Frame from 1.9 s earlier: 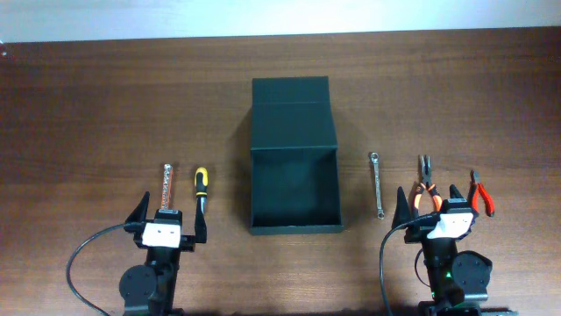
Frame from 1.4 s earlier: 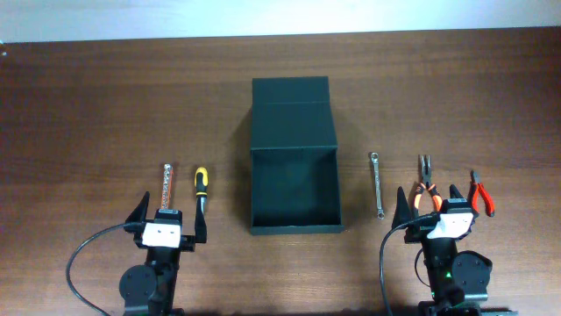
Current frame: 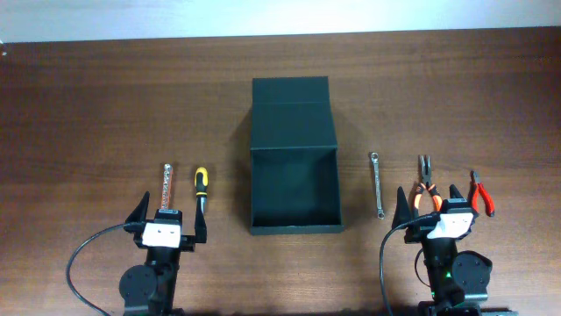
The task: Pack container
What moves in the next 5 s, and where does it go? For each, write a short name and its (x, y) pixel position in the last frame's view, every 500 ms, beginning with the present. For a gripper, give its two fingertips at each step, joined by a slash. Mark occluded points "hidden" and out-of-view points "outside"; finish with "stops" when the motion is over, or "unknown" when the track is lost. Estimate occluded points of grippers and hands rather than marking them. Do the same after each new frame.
robot's right gripper: (402, 189)/(448, 187) (392, 192)/(434, 188) (401, 188)/(447, 187) (376, 198)/(415, 201) (370, 194)/(407, 197) (375, 172)/(414, 163) (370, 170)/(409, 164) (365, 166)/(404, 161) (372, 174)/(412, 172) (365, 175)/(404, 173) (363, 183)/(401, 182)

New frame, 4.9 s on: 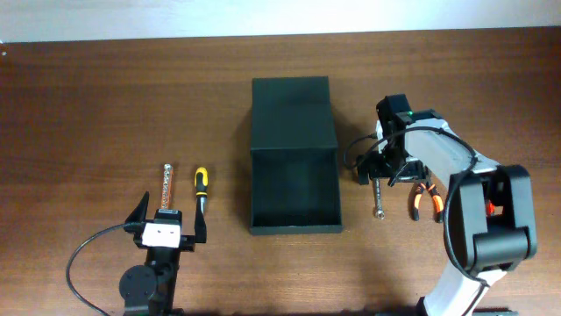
silver wrench: (377, 185) (377, 185) (377, 185) (377, 185) (380, 185) (384, 155) (358, 147) (311, 169) (301, 182) (300, 191) (298, 193)
robot's right gripper: (364, 181)/(402, 180) (363, 183)/(401, 181) (362, 177)/(399, 176) (373, 177)/(388, 176) (380, 176)/(381, 176) (383, 163)/(383, 163) (332, 122)/(332, 121) (288, 159)/(289, 159) (286, 171)/(287, 171) (292, 186)/(292, 185) (290, 186)/(291, 186)

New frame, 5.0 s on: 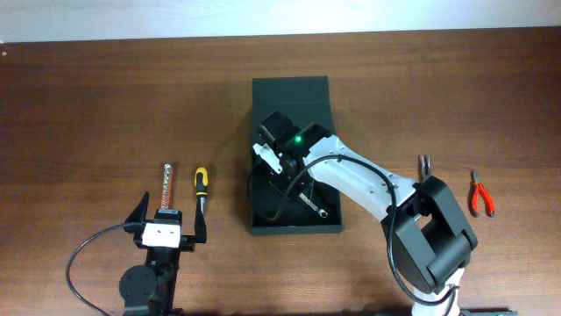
robot's right gripper: (290, 186)/(291, 186) (290, 187)/(291, 185) (292, 192)/(294, 189) (279, 200)/(307, 174) (338, 96)/(386, 81) (426, 153)/(487, 151) (395, 198)/(443, 196) (388, 187)/(432, 194) (397, 183)/(440, 191) (392, 190)/(433, 198) (389, 194)/(427, 205)

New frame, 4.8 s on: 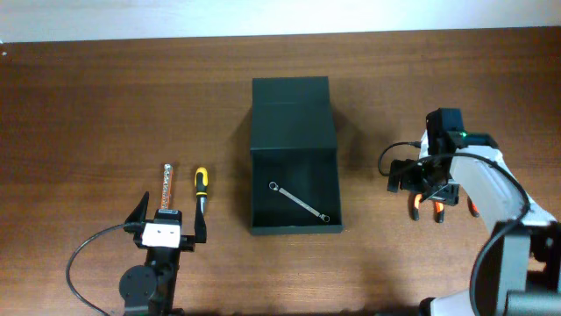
orange and black long-nose pliers: (427, 190) (427, 190) (427, 190) (427, 190) (427, 190) (428, 190) (429, 190) (430, 190) (430, 190) (432, 188) (426, 172)
robot's right gripper: (391, 189)/(431, 199) (388, 193)/(426, 205) (388, 192)/(427, 202) (386, 191)/(425, 199) (388, 190)/(427, 198) (398, 192)/(436, 203) (406, 195)/(429, 201) (413, 196)/(426, 200) (416, 197)/(427, 200) (418, 198)/(424, 199) (425, 181)/(426, 182)

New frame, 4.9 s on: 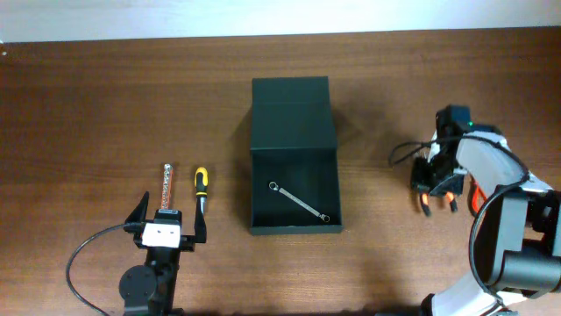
orange and black long-nose pliers: (434, 183) (396, 124) (311, 149) (316, 155) (292, 172) (294, 179) (295, 185) (296, 190) (296, 193) stops
robot's right gripper: (423, 193)/(424, 193) (386, 134)/(386, 134) (323, 162)/(323, 162) (317, 168)/(317, 167) (293, 182)/(294, 182) (299, 199)/(299, 199) (295, 197)/(295, 197) (297, 202)/(297, 202) (297, 204)/(298, 204) (294, 210)/(304, 204) (275, 170)/(310, 147)

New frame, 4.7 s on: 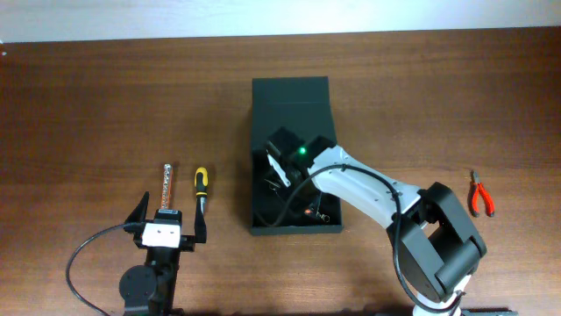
robot's right gripper: (293, 208)/(305, 200) (293, 147)/(334, 120) (453, 121)/(519, 124) (530, 167)/outside (500, 152)/(558, 146) (484, 163)/(529, 159) (486, 170)/(526, 172) (483, 183)/(525, 186) (483, 188)/(527, 193) (469, 190)/(510, 192) (471, 190)/(512, 193)

